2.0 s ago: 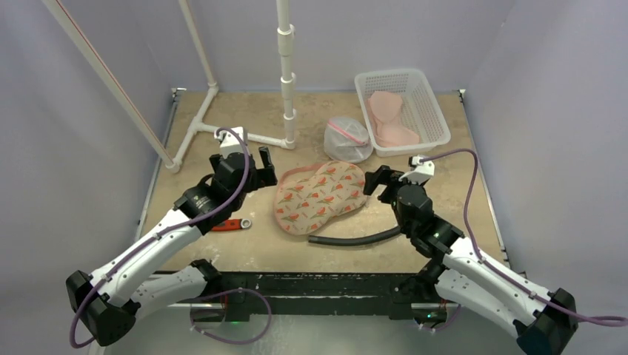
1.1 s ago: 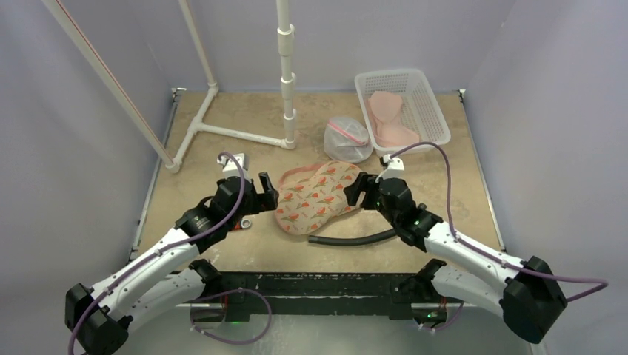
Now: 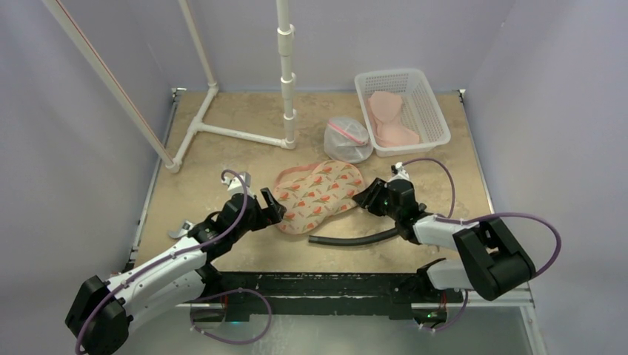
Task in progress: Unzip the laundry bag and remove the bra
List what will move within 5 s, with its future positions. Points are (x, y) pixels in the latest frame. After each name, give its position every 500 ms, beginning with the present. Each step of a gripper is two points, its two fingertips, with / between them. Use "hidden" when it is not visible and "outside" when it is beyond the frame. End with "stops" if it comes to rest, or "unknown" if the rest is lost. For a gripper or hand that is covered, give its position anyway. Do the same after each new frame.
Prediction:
floral-print laundry bag: (317, 195) (315, 195) (310, 197) (307, 199) (306, 200) (307, 201) (310, 204) (301, 198) stops
robot's left gripper: (262, 215)/(284, 208) (262, 215)/(284, 209) (266, 215)/(287, 208) (253, 219)/(275, 208) (258, 228)/(278, 217) (265, 233)/(284, 223) (266, 220)/(286, 210) (253, 199)/(276, 185) (247, 202)/(266, 186) (260, 212)/(275, 197) (292, 226)/(307, 213)
robot's right gripper: (354, 196)/(361, 200) (356, 196)/(357, 197) (348, 201)/(350, 202) (347, 199)/(361, 203) (346, 189)/(358, 193) (352, 198)/(355, 199) (351, 209)/(353, 209) (341, 208)/(343, 209) (338, 203)/(338, 203) (338, 202)/(338, 202) (333, 202)/(333, 202)

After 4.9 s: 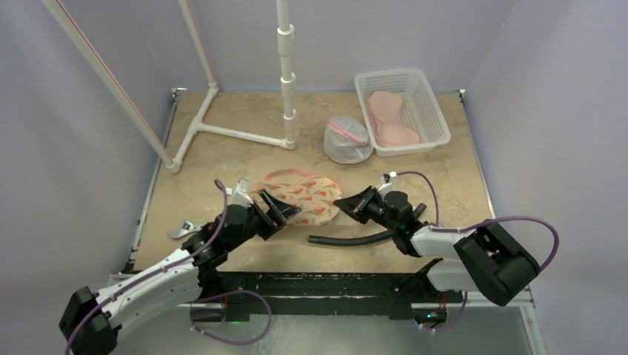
robot's left gripper: (286, 222)/(300, 209) (291, 227)/(305, 211) (280, 220)/(300, 205) (290, 201)/(318, 209) (302, 211)/(319, 232) (314, 212)/(324, 232) (318, 216)/(318, 218) (314, 212)/(315, 213) (312, 209)/(313, 210) stops
robot's right gripper: (334, 202)/(334, 202) (333, 202)/(333, 202) (337, 206)/(337, 206) (345, 201)/(345, 201) (346, 200)/(346, 200) (344, 202)/(344, 202) (344, 199)/(348, 205) (356, 185)/(368, 185) (336, 210)/(346, 202) (330, 211)/(339, 204) (322, 209)/(331, 202)

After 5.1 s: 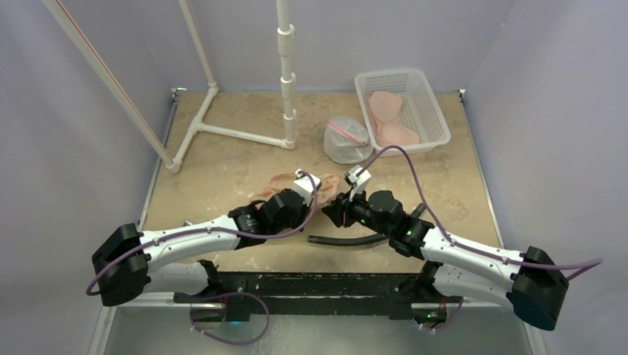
robot's right gripper: (322, 208)/(330, 202) (321, 208)/(328, 203) (321, 204)/(327, 201) (321, 202)/(327, 198) (325, 199)/(325, 199) (319, 204)/(327, 197) (318, 211)/(327, 204) (318, 205)/(329, 197) (320, 193)/(329, 185) (317, 206)/(321, 198) (315, 203)/(319, 198)

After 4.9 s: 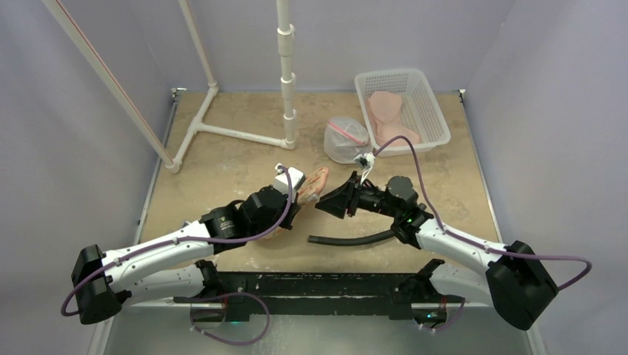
floral-print laundry bag: (289, 206) (289, 206) (289, 206) (289, 206) (288, 206) (292, 207) (299, 212) (300, 207) (298, 206) (299, 205) (304, 205)
robot's left gripper: (298, 206)/(299, 207) (298, 206)/(299, 207) (298, 206)/(299, 207) (298, 206)/(299, 207) (299, 206)/(300, 207) (301, 208)/(302, 209) (295, 205)/(313, 219) (326, 215)/(347, 235) (321, 206)/(341, 219) (330, 203)/(331, 204) (325, 200)/(326, 201)
robot's right gripper: (316, 204)/(319, 198) (315, 200)/(318, 196) (315, 198)/(316, 197) (315, 200)/(316, 199) (319, 197)/(319, 197) (338, 187)/(338, 187) (347, 193)/(347, 193) (346, 195)/(346, 195) (343, 198)/(343, 198) (342, 199)/(342, 199) (340, 188)/(340, 188)

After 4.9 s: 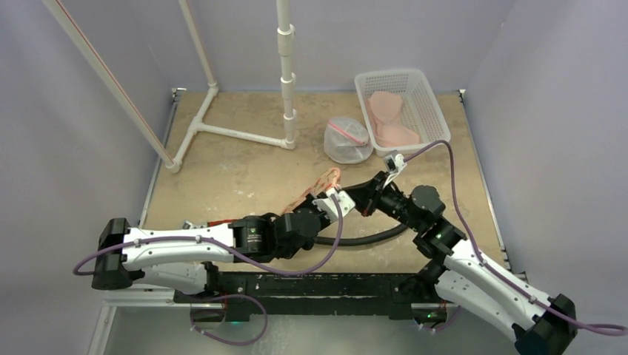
floral-print laundry bag: (304, 204) (301, 210) (299, 211) (304, 204) (312, 204) (317, 204) (312, 198) (308, 194) (308, 195) (304, 195) (301, 197)
robot's left gripper: (326, 199)/(327, 200) (318, 202)/(319, 204) (308, 203)/(309, 204) (311, 197)/(312, 198) (308, 188)/(317, 199) (291, 190)/(307, 201) (332, 205)/(356, 228) (328, 207)/(353, 225) (331, 207)/(344, 217) (320, 208)/(322, 209) (310, 214)/(311, 215)
robot's right gripper: (340, 189)/(340, 189) (342, 188)/(342, 188) (343, 189)/(343, 189) (348, 190)/(348, 190) (356, 187)/(356, 187) (350, 197)/(350, 197) (348, 199)/(348, 199) (348, 200)/(348, 200) (347, 201)/(347, 201) (340, 201)/(340, 201) (334, 199)/(334, 199)

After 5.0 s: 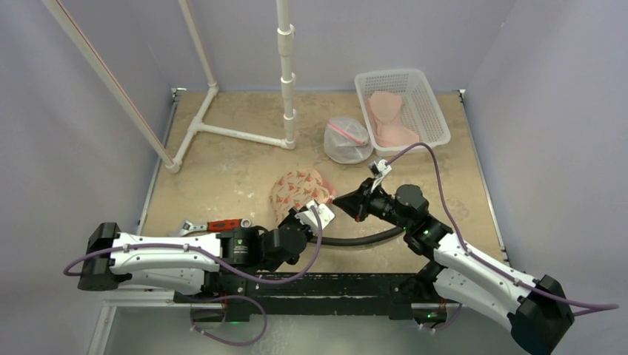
floral-print laundry bag: (301, 197) (299, 199) (297, 202) (303, 202) (333, 194) (341, 191) (341, 191) (337, 189) (328, 188) (319, 190) (311, 192)
robot's left gripper: (309, 214)/(311, 216) (303, 215)/(304, 217) (299, 215)/(300, 217) (297, 216)/(298, 218) (281, 200)/(303, 221) (322, 202)/(348, 224) (333, 198)/(359, 218) (341, 207)/(346, 211) (325, 210)/(326, 211) (315, 214)/(316, 215) (304, 213)/(305, 215)
robot's right gripper: (334, 199)/(334, 199) (332, 196)/(332, 196) (331, 193)/(331, 193) (334, 192)/(334, 192) (350, 189)/(350, 189) (350, 191)/(350, 191) (350, 191)/(350, 191) (348, 192)/(348, 192) (345, 192)/(345, 192) (343, 186)/(343, 186) (347, 181)/(347, 181)

